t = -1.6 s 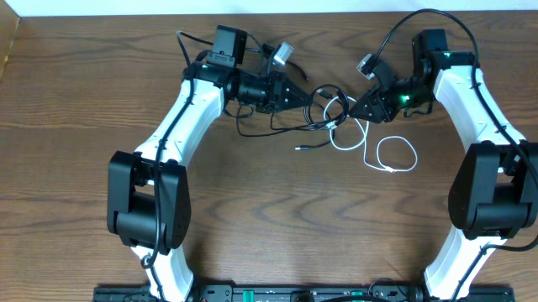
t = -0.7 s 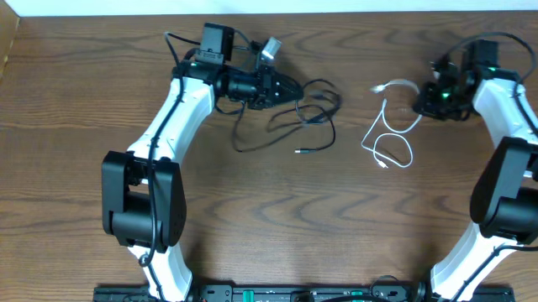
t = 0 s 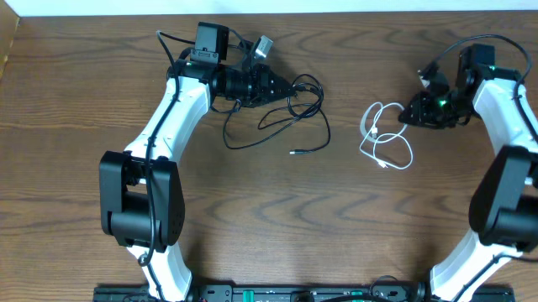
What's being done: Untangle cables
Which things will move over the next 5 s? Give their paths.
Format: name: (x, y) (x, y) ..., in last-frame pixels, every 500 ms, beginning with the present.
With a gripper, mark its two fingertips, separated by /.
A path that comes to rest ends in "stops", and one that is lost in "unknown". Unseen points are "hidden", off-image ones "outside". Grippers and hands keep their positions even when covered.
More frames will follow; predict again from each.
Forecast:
white cable: (385, 137) (373, 142) (366, 145) (366, 146) (365, 146) (367, 148) (397, 116) (453, 56) (501, 53) (533, 71) (534, 77)
robot's right gripper: (399, 119)/(407, 120) (385, 131)/(406, 133) (356, 123)/(382, 124) (336, 129)/(354, 120) (340, 126)/(351, 119) (352, 130)/(352, 130) (410, 106)/(410, 106) outside outside outside outside

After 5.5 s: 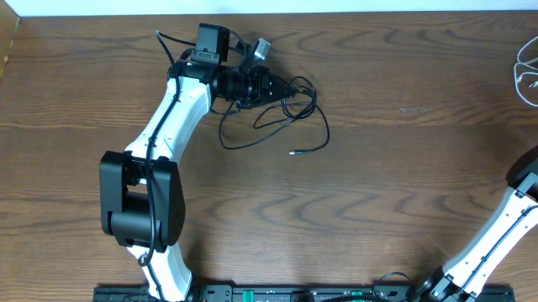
thin black cable: (299, 114) (295, 112) (302, 109) (309, 105) (312, 104) (298, 112) (296, 109) (293, 106) (292, 105) (293, 108) (295, 111)
black cable with large USB plug: (272, 112) (268, 110) (276, 105) (284, 101) (287, 100) (271, 111) (271, 109) (271, 108) (271, 107) (272, 110) (273, 112)
robot's left gripper: (289, 93)/(290, 93) (286, 92)/(287, 91) (302, 71)/(303, 71) (309, 67)/(309, 68) (307, 81)/(307, 81) (291, 83)/(293, 82) (291, 74)/(292, 73) (291, 78)/(293, 78) (290, 80)/(291, 80) (286, 84)/(288, 83) (275, 94)/(276, 94)
robot's right gripper: outside outside (437, 5)/(451, 19) (378, 39)/(390, 44) (377, 51)/(397, 58) (326, 68)/(355, 70) (308, 79)/(319, 80) (311, 80)/(315, 80) (304, 88)/(306, 88) (308, 89)/(308, 89) (318, 73)/(318, 73)

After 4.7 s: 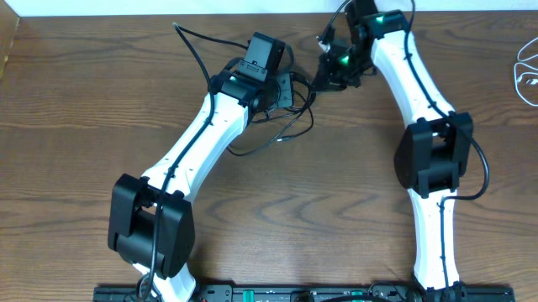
thin black cable: (294, 111) (295, 111) (296, 111) (295, 113) (294, 115) (293, 117) (294, 116) (293, 109) (291, 99) (287, 100) (284, 104)
black cable with large USB plug: (273, 112) (272, 112) (271, 112) (271, 114) (271, 118) (271, 121) (270, 121) (270, 108) (271, 86) stops
robot's left gripper: (279, 92)/(281, 92) (274, 96)/(275, 96) (273, 95)/(274, 95) (280, 92)/(282, 92) (280, 92)/(282, 92) (269, 97)/(270, 96) (257, 95)/(259, 95) (286, 76)/(287, 76) (272, 45)/(274, 46) (271, 41)/(273, 42) (271, 46)/(272, 46)
robot's right gripper: (314, 88)/(314, 88) (320, 69)/(320, 69) (332, 80)/(333, 80) (307, 86)/(319, 83) (309, 97)/(311, 96) (316, 106)/(316, 106) (333, 95)/(333, 95) (326, 87)/(335, 80) (326, 80)/(336, 73) (318, 72)/(337, 70) (289, 71)/(307, 77)

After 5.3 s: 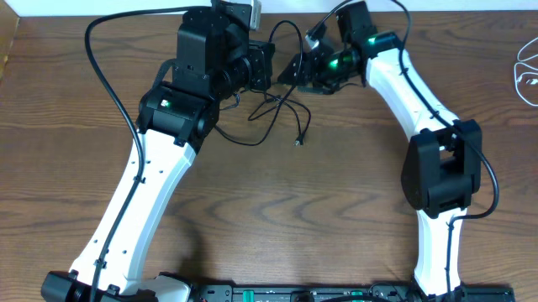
thin black cable: (283, 107) (298, 101) (343, 84) (426, 76) hidden hidden hidden (525, 124) (525, 124) (525, 124) hidden
black cable with large USB plug: (265, 89) (263, 89) (259, 89) (259, 90) (259, 92) (260, 95) (261, 96) (261, 96) (247, 112) (232, 133) (235, 139)
robot's left gripper: (271, 46)/(272, 47) (271, 48)/(272, 48) (251, 48)/(252, 49) (248, 50)/(249, 51) (248, 52)/(250, 52) (251, 57)/(253, 57) (251, 57)/(253, 57) (251, 57)/(253, 57) (249, 78)/(250, 78) (215, 111)/(216, 110) (210, 132)/(224, 126)
robot's right gripper: (279, 81)/(297, 88) (291, 93)/(291, 93) (363, 66)/(363, 66) (455, 22)/(455, 22) outside outside outside outside (499, 54)/(513, 64) (426, 55)/(446, 59) (417, 58)/(441, 61)

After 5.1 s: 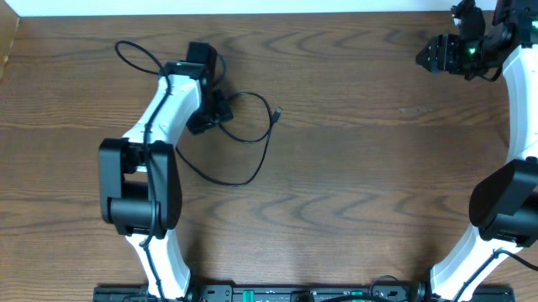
black cable with large USB plug: (235, 140) (231, 139) (230, 138) (230, 138) (228, 138) (228, 138) (228, 138) (230, 138) (260, 138) (298, 137) (306, 140)
robot's left gripper: (205, 128)/(224, 120) (174, 114)/(192, 110) (165, 113)/(182, 110) (171, 119)/(184, 117) (170, 122)/(183, 120) (156, 118)/(172, 114) (157, 128)/(169, 125) (166, 131)/(171, 128) (210, 114)/(213, 113) (267, 111)/(270, 110) (291, 119)/(294, 119)
robot's right gripper: (418, 59)/(442, 61) (417, 62)/(442, 65) (417, 64)/(442, 67) (417, 64)/(442, 67) (417, 64)/(442, 67) (416, 66)/(442, 70) (415, 69)/(441, 73) (406, 70)/(432, 73) (377, 77)/(402, 77) (334, 104)/(357, 100) (334, 109)/(355, 98)

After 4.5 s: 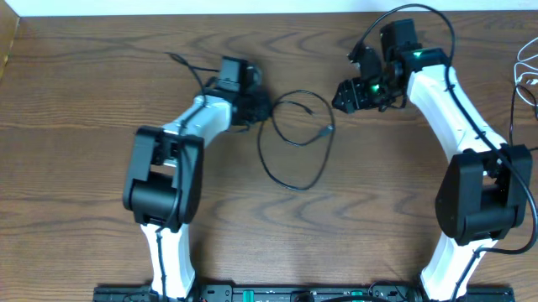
black cable with large USB plug: (298, 137) (306, 140) (314, 143) (314, 143) (314, 143) (311, 143) (307, 145) (309, 139) (320, 124) (360, 104) (412, 89)
robot's left gripper: (267, 111)/(270, 110) (291, 119)/(294, 119) (299, 118)/(302, 118) (239, 96)/(244, 95) (236, 99)/(240, 98) stops
robot's right gripper: (334, 104)/(357, 100) (334, 109)/(355, 98) (331, 100)/(351, 84) (318, 101)/(335, 85) (313, 105)/(329, 88) (308, 114)/(323, 96) (311, 112)/(319, 102) (322, 107)/(322, 107) (344, 100)/(344, 100) (420, 41)/(420, 41) outside

